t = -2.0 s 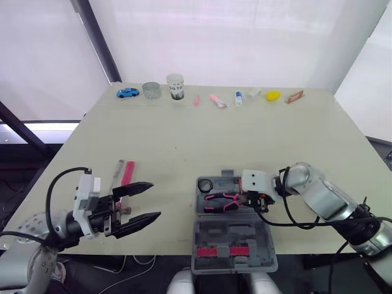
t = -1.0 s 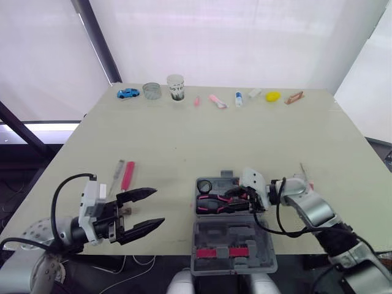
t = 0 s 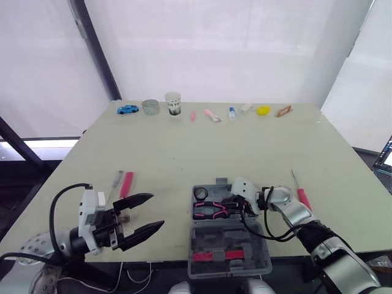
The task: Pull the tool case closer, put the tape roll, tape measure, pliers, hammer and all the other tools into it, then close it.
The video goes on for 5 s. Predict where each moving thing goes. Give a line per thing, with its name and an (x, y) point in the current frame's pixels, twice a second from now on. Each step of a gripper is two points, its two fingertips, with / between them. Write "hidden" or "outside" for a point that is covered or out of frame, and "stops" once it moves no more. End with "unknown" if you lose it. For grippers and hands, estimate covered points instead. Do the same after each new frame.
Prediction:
pink and black pliers: (218, 210) (219, 209) (220, 208) (221, 208) (222, 208) (222, 208) (222, 207) (222, 203) (223, 194) (225, 187) (226, 186)
grey tool case: (228, 230) (231, 230) (232, 229) (233, 228) (233, 228) (233, 228) (232, 228) (232, 223) (231, 212) (232, 205) (234, 203)
black tape roll: (201, 193) (202, 191) (203, 190) (204, 190) (204, 189) (205, 189) (205, 189) (205, 186) (207, 177) (209, 172) (210, 170)
pink tape measure: hidden (246, 192) (246, 191) (247, 191) (248, 191) (248, 191) (248, 191) (248, 188) (248, 180) (249, 175) (249, 173)
left gripper: (154, 195)/(165, 221) (140, 194)/(159, 210) (94, 225)/(119, 228) (106, 230)/(126, 231) (149, 223)/(157, 225) (183, 221)/(186, 224) (193, 219)/(196, 221) (198, 214)/(200, 216) (199, 203)/(201, 204) (201, 196)/(204, 197) (202, 194)/(205, 196)
right gripper: (221, 202)/(222, 206) (232, 194)/(234, 204) (298, 199)/(284, 212) (312, 211)/(298, 220) (285, 211)/(281, 215) (266, 211)/(265, 213) (264, 216)/(263, 218) (262, 214)/(261, 216) (260, 203)/(259, 206) (261, 197)/(260, 200) (260, 195)/(259, 197)

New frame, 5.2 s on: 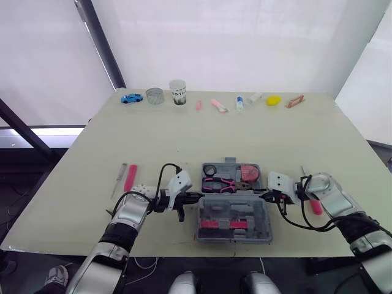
clear tester screwdriver: (119, 179) (118, 180) (117, 181) (117, 181) (117, 181) (117, 180) (116, 180) (116, 180) (116, 179) (133, 183) (161, 190)
left gripper: (203, 194)/(205, 195) (195, 196)/(198, 197) (187, 197)/(190, 198) (125, 216)/(146, 222) (100, 225)/(124, 230) (88, 195)/(114, 195) (91, 178)/(114, 176) (106, 178)/(120, 177) (115, 178)/(121, 177) (133, 183)/(137, 183) (160, 190)/(165, 190)
right gripper: (260, 195)/(258, 197) (265, 194)/(264, 195) (271, 192)/(269, 194) (325, 211)/(313, 225) (334, 209)/(321, 225) (286, 185)/(278, 210) (252, 173)/(247, 203) (245, 169)/(240, 201) (244, 166)/(239, 197) (247, 168)/(241, 199) (251, 172)/(246, 203)

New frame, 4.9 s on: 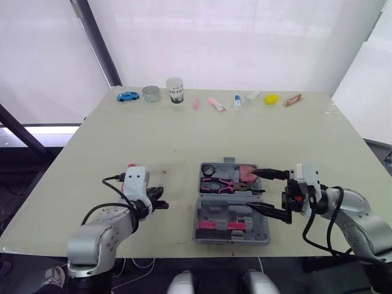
clear tester screwdriver: (160, 188) (164, 197) (168, 200) (169, 201) (170, 200) (171, 200) (170, 200) (168, 200) (163, 204) (155, 215) (161, 206)
pink-handled hammer: (123, 193) (124, 192) (125, 192) (126, 191) (127, 189) stops
left gripper: (159, 189)/(164, 189) (162, 195)/(172, 194) (147, 194)/(167, 195) (150, 189)/(171, 192) (157, 183)/(178, 188) (165, 178)/(184, 184) (169, 186)/(185, 192) (169, 190)/(180, 195) (163, 195)/(167, 196) (153, 202)/(157, 204) (158, 201)/(162, 203)
right gripper: (251, 172)/(246, 203) (254, 173)/(248, 204) (255, 169)/(249, 200) (255, 168)/(249, 198) (256, 168)/(249, 197) (257, 167)/(249, 196) (258, 166)/(250, 196) (260, 165)/(252, 194) (260, 165)/(252, 194) (258, 166)/(251, 195) (257, 170)/(251, 201)

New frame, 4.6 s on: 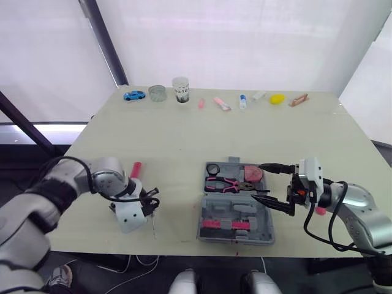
clear tester screwdriver: (153, 217) (163, 204) (169, 195) (172, 195) (175, 197) (176, 197) (177, 197) (176, 197) (172, 193) (190, 189) (225, 196)
left gripper: (151, 204)/(155, 205) (160, 200)/(164, 202) (168, 196)/(170, 199) (171, 193)/(173, 196) (169, 192)/(174, 194) (170, 194)/(180, 195) (171, 196)/(185, 196) (175, 195)/(185, 196) (178, 189)/(182, 192) (196, 185)/(199, 189) (226, 193)/(228, 198)
right gripper: (258, 166)/(251, 195) (257, 171)/(252, 202) (258, 174)/(253, 207) (261, 175)/(257, 207) (268, 170)/(263, 202) (278, 175)/(274, 206) (284, 178)/(280, 209) (283, 179)/(279, 210) (284, 180)/(280, 211) (291, 181)/(287, 213) (299, 185)/(295, 217)

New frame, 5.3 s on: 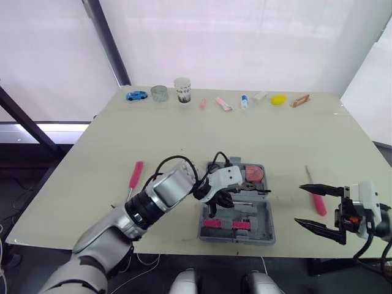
pink-handled hammer: (131, 188) (131, 188) (132, 188) (132, 188) (132, 188) (132, 188) (133, 188) (132, 189) (131, 189) (124, 194) (127, 193)
left gripper: (232, 202)/(234, 206) (230, 202)/(233, 206) (232, 201)/(235, 205) (235, 195)/(239, 200) (230, 193)/(233, 196) (224, 194)/(227, 197) (205, 177)/(209, 179) (179, 165)/(183, 165) (111, 215)/(135, 215) (95, 229)/(122, 229) (105, 196)/(132, 196)
right gripper: (299, 187)/(294, 219) (300, 192)/(295, 224) (302, 192)/(296, 225) (302, 193)/(296, 225) (301, 192)/(295, 224) (298, 189)/(291, 220) (285, 179)/(275, 207) (273, 168)/(259, 189) (308, 193)/(296, 213) (330, 207)/(319, 229) (285, 178)/(280, 208)

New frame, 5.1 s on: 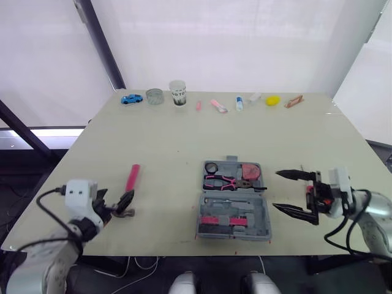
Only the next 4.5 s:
pink-handled hammer: (127, 192) (127, 192) (127, 192) (132, 192) (158, 188) (164, 187) stops
left gripper: (107, 189)/(134, 190) (114, 191)/(136, 191) (120, 193)/(139, 192) (130, 193)/(135, 193) (155, 189)/(161, 189) (153, 182)/(159, 189) (144, 174)/(151, 189) (150, 170)/(163, 179) (159, 178)/(176, 183) (160, 187)/(171, 190)
right gripper: (276, 173)/(272, 204) (268, 170)/(265, 204) (260, 168)/(259, 204) (261, 169)/(259, 204) (272, 173)/(269, 207) (273, 173)/(271, 207) (273, 173)/(270, 206) (273, 173)/(271, 206) (274, 172)/(274, 206) (276, 172)/(276, 206)

